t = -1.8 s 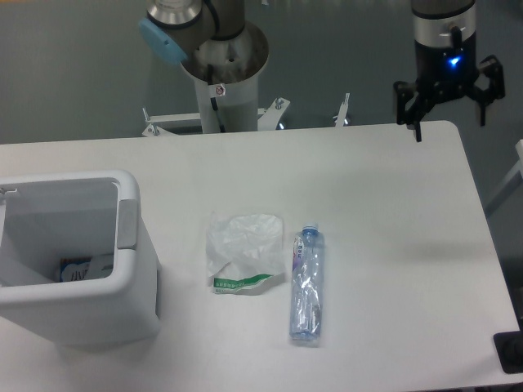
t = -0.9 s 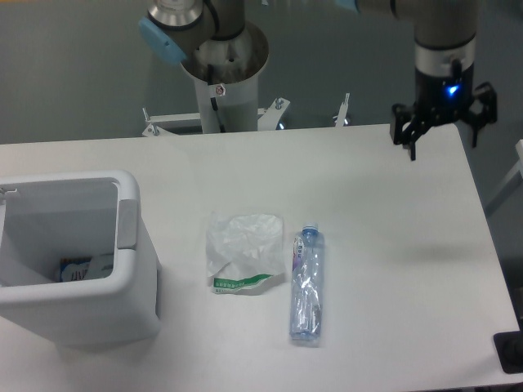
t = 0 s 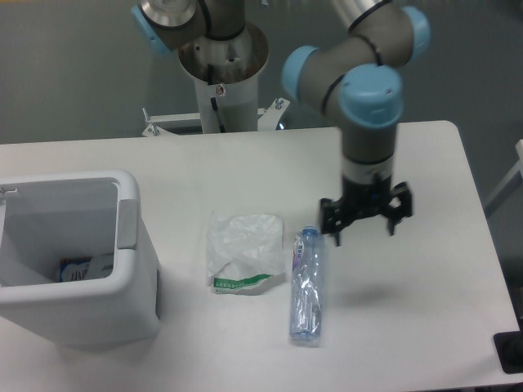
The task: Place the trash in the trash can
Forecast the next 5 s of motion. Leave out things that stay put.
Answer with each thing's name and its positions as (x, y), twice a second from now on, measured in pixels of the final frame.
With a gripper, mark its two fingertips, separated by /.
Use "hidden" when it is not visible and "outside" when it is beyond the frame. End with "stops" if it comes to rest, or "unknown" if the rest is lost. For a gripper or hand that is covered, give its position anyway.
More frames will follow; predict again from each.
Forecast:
white plastic bag with green stripe: (245, 252) (245, 252) (245, 252) (245, 252) (245, 252) (245, 252) (245, 253) (245, 254) (244, 257) (246, 259) (259, 253)
gripper: (387, 233)/(338, 242) (317, 259)/(268, 256) (273, 246)/(227, 253) (269, 249)/(225, 263) (271, 259)/(229, 274) (276, 263)/(235, 278) (275, 265)/(236, 280) (275, 266)/(235, 281) (269, 270)/(241, 281) (254, 274)/(254, 274) (269, 268)/(269, 268)

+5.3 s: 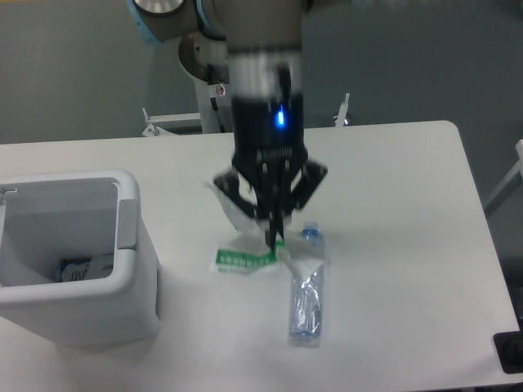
white plastic bag with green stripe: (266, 238) (175, 205) (75, 221) (42, 234) (36, 243) (46, 256) (63, 269) stops
gripper: (276, 244)/(276, 244) (155, 192)/(155, 192) (69, 219)/(69, 219) (24, 229)/(24, 229) (15, 233)/(15, 233) (58, 242)/(40, 241) (132, 233)/(58, 232) (376, 206)/(312, 218) (461, 170)/(403, 180) (458, 159)/(405, 159) (462, 162)/(409, 159)

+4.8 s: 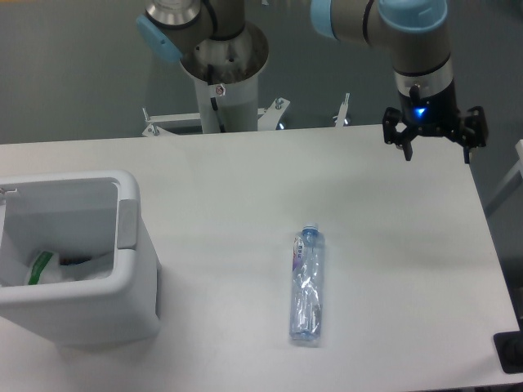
gripper: (466, 160)/(412, 157) (465, 165)/(413, 161) (471, 173)/(418, 166) (471, 183)/(417, 179) (463, 189)/(408, 187) (395, 229)/(343, 239) (356, 276)/(307, 288) (337, 303)/(290, 312) (326, 316)/(280, 320) (324, 321)/(278, 323) (324, 327)/(280, 328)

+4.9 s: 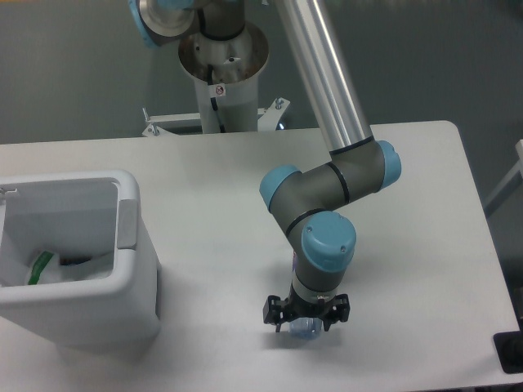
clear plastic bottle: (307, 285) (306, 285) (298, 284) (299, 283) (308, 271) (317, 259) (280, 230) (229, 197) (98, 214) (49, 233) (80, 245)
gripper: (325, 327)/(280, 328) (322, 327)/(281, 328) (319, 327)/(284, 328) (320, 327)/(287, 328) (324, 324)/(293, 325) (339, 310)/(303, 311) (374, 252)/(327, 262) (263, 203)/(202, 209) (109, 226)/(47, 222) (52, 250)/outside (66, 264)/outside

